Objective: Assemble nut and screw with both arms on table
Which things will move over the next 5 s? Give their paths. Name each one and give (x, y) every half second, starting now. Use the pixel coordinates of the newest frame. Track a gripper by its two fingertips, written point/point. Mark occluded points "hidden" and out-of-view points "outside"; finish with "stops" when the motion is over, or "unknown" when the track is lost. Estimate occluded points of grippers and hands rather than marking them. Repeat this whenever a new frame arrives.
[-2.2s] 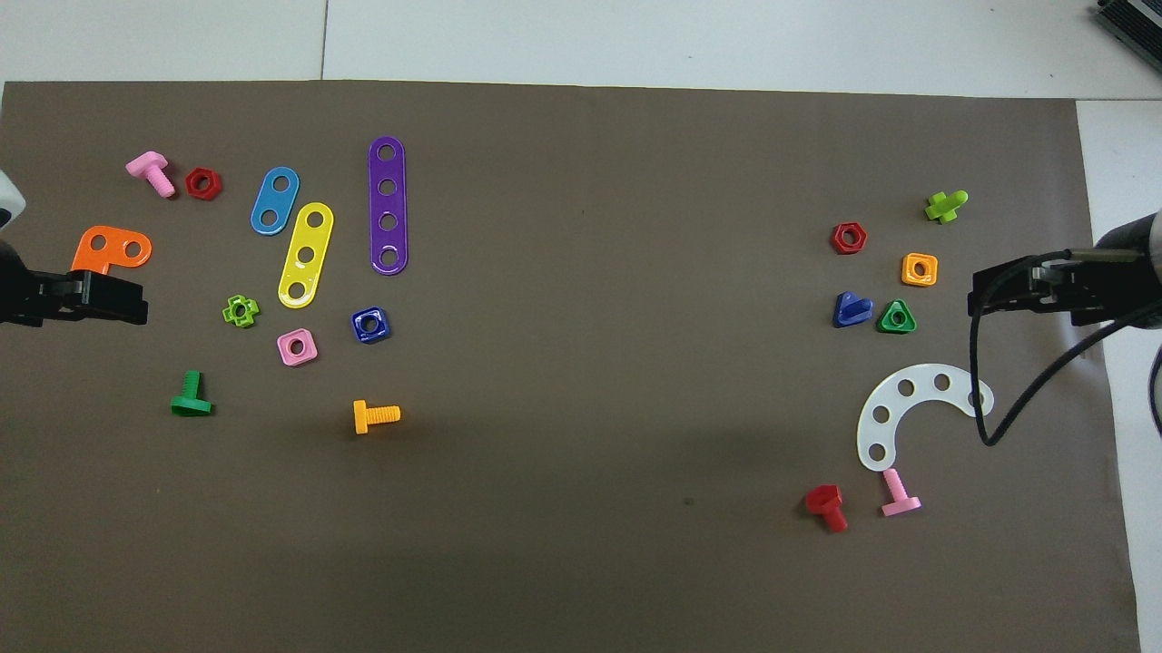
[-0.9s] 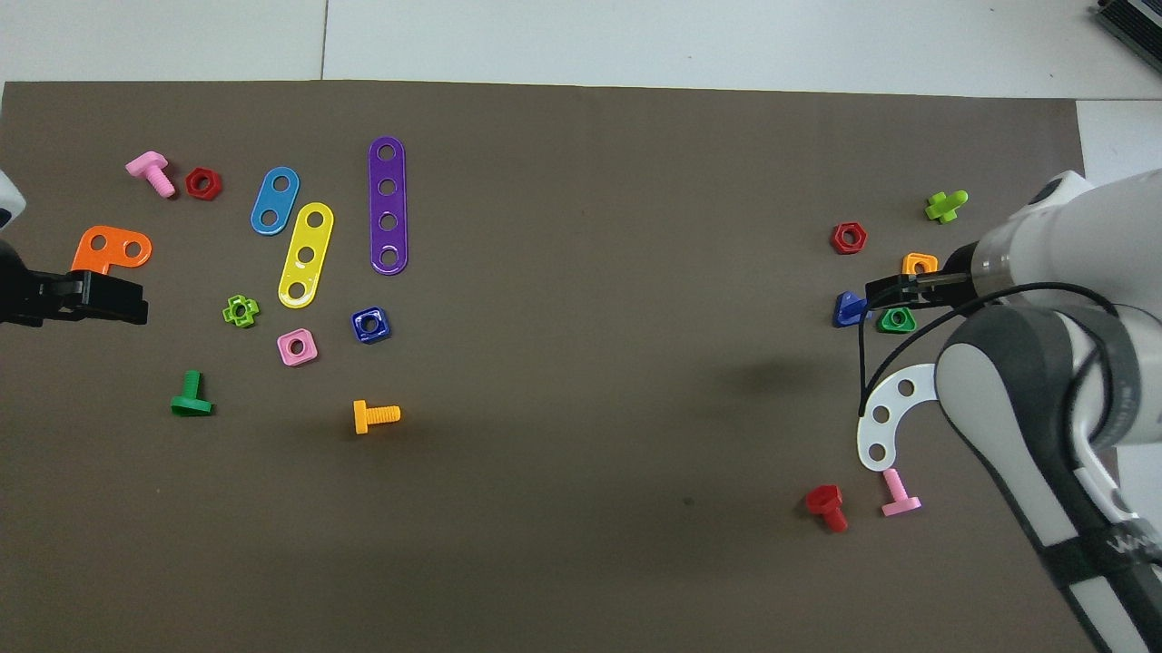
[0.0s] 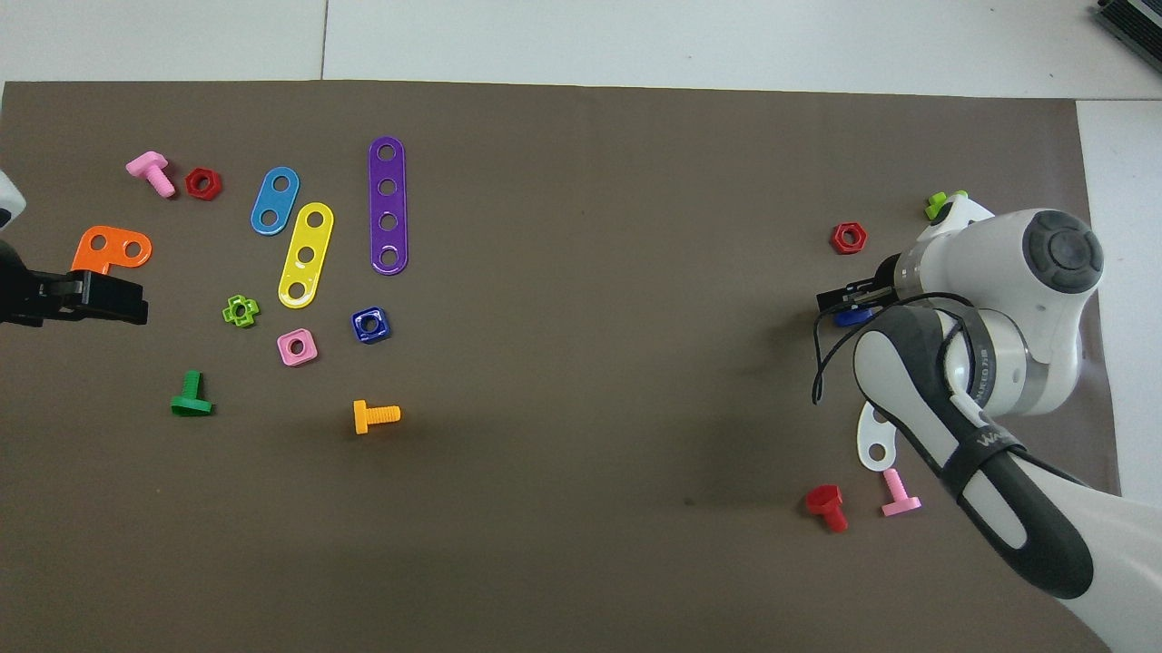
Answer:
blue triangular-head screw: (852, 310) (852, 310) (850, 308) (778, 273) (708, 239) hidden hidden hidden (550, 288) stops
robot's left gripper: (134, 310)/(35, 314) (134, 310)/(35, 314) (134, 310)/(35, 314) (134, 310)/(35, 314) (134, 310)/(35, 314) (140, 311)/(41, 313) (149, 316)/(50, 318) (218, 311)/(134, 315) (328, 282)/(258, 297) (370, 310)/(313, 331) (389, 307)/(339, 325)
robot's right gripper: (879, 294)/(840, 305) (869, 304)/(846, 311) (862, 304)/(850, 307) (793, 244)/(779, 246) (632, 260)/(617, 259) (572, 282)/(559, 281) (564, 290)/(548, 289) (615, 264)/(549, 256) (803, 221)/(727, 200) (967, 243)/(884, 225) (1094, 287)/(998, 273)

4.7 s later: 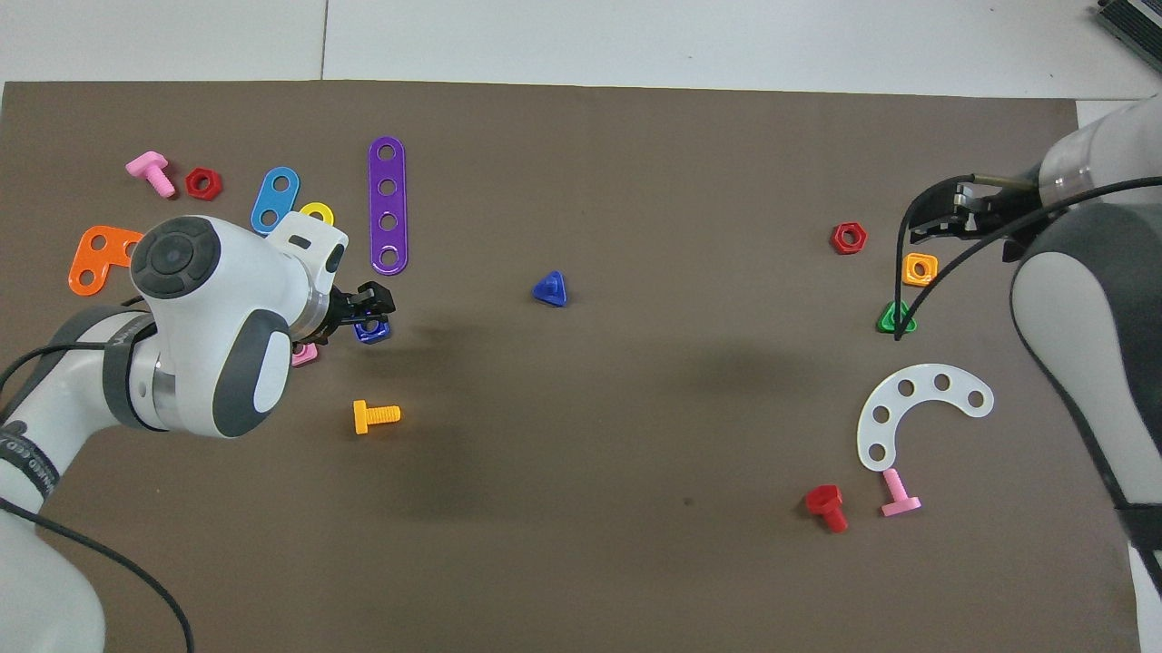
blue square nut: (370, 325) (369, 326) (367, 328) (365, 330) (362, 312) (404, 299) (474, 285) (515, 274) (537, 270) (551, 284) (550, 285)
robot's left gripper: (384, 311)/(330, 332) (389, 308)/(341, 325) (385, 313)/(346, 327) (377, 319)/(344, 330) (372, 302)/(342, 311) (428, 285)/(396, 295) (501, 271)/(469, 283) (532, 257)/(501, 269) (556, 263)/(525, 274) (565, 278)/(535, 288) (563, 276)/(533, 286)
robot's right gripper: (1019, 255)/(932, 239) (1118, 296)/(1018, 282) (1121, 302)/(1019, 292) (1129, 305)/(1024, 296) (1110, 300)/(1009, 291) (1096, 310)/(997, 303) stops

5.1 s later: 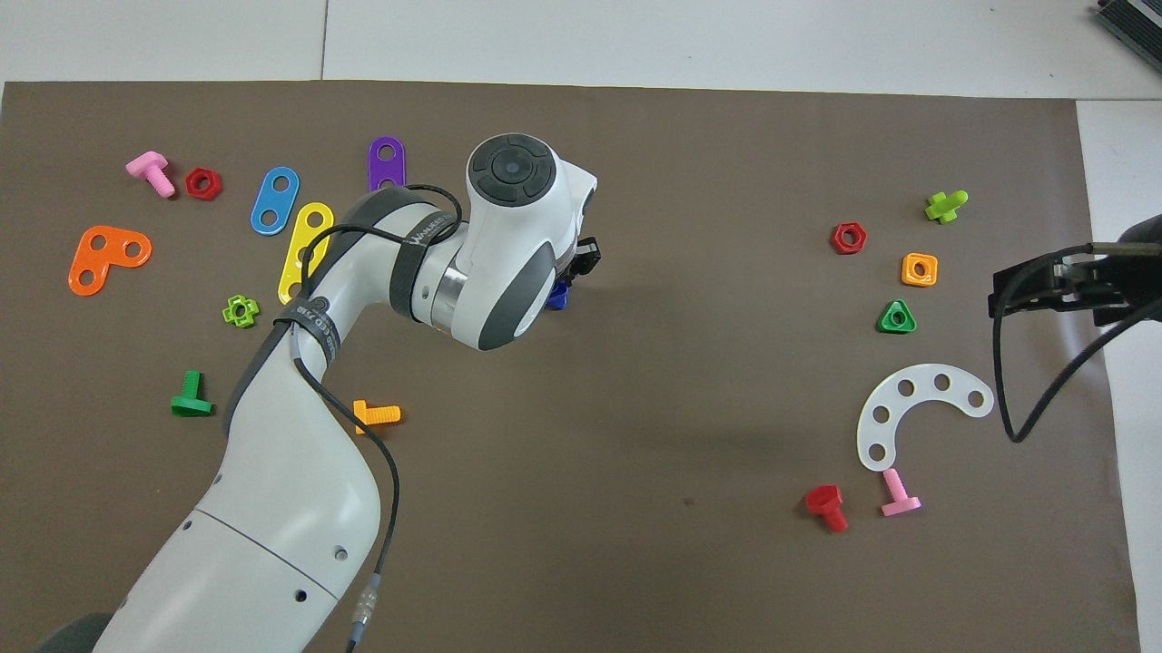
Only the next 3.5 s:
robot's left gripper: (564, 276)/(534, 286) (563, 270)/(533, 280) (562, 271)/(530, 281) (572, 266)/(511, 285) (506, 221)/(439, 246) (339, 250)/(258, 266) (176, 275)/(87, 284) (126, 300)/(26, 310)

